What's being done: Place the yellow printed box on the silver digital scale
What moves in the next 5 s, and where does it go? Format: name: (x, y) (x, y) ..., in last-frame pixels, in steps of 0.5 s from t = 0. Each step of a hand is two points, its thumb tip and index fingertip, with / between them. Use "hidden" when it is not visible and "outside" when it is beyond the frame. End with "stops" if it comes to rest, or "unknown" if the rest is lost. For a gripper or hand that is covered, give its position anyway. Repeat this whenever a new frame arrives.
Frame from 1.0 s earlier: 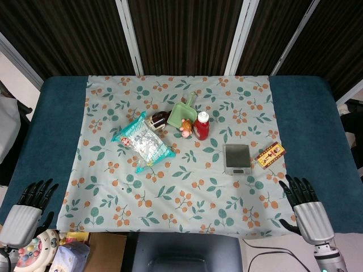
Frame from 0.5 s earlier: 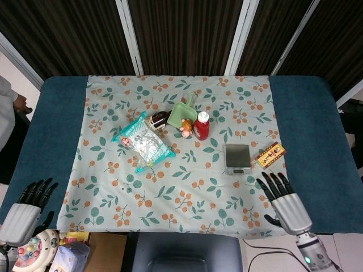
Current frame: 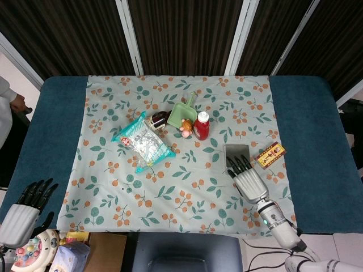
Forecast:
yellow printed box: (271, 155) (271, 155) (271, 155) (271, 155) (271, 155) (271, 155) (270, 155) (268, 153) (262, 151) (242, 154) (236, 155)
left robot hand: (53, 212)/(58, 184) (50, 212)/(56, 184) (50, 213)/(56, 185) (50, 213)/(56, 185) (50, 213)/(56, 185) (48, 211)/(53, 183) (46, 208)/(50, 180) (45, 207)/(49, 179) (45, 208)/(49, 180) stops
right robot hand: (234, 185)/(228, 171) (234, 181)/(229, 169) (234, 181)/(229, 170) (233, 182)/(228, 170) (234, 183)/(228, 170) (253, 175)/(247, 155) (266, 162)/(263, 145) (262, 155)/(260, 146) (258, 156)/(254, 142) (238, 159)/(235, 144) (245, 171)/(241, 145)

